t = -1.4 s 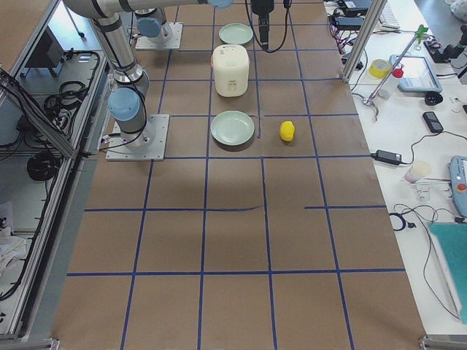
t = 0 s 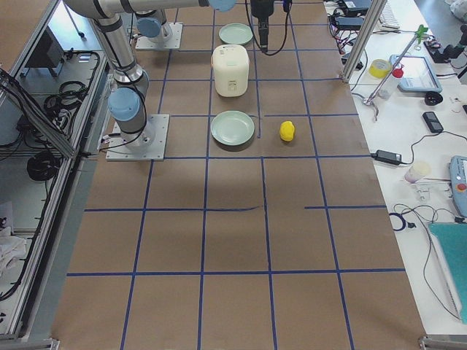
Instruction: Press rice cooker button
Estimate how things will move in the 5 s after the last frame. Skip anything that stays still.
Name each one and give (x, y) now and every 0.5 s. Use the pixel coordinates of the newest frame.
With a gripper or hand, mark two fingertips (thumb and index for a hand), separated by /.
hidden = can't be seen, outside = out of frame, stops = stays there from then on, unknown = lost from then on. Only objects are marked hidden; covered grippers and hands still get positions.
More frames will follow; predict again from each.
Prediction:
black robot gripper: (264, 52)/(264, 51) (258, 56)/(258, 55) (251, 60)/(251, 59) (245, 63)/(245, 61) (238, 63)/(238, 62) (231, 63)/(232, 62) stops

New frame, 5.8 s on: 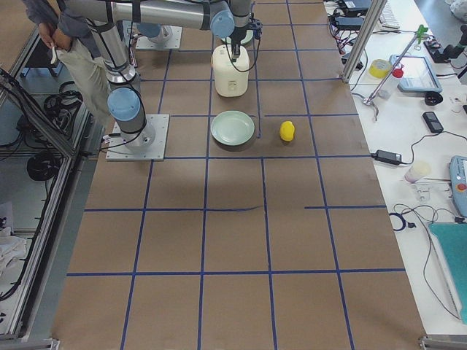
human hand on the right: (55, 45)/(59, 50) (22, 93)/(26, 99) outside outside outside outside outside outside outside outside outside

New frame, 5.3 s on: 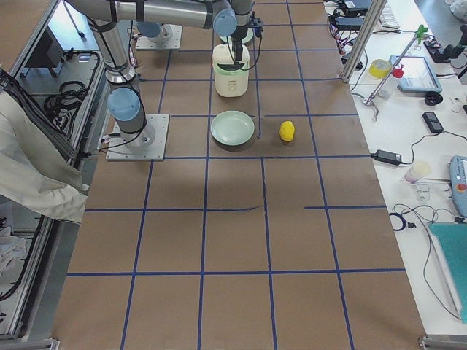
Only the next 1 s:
black robot gripper: (237, 65)/(238, 63) (250, 64)/(250, 63) (263, 64)/(263, 62)

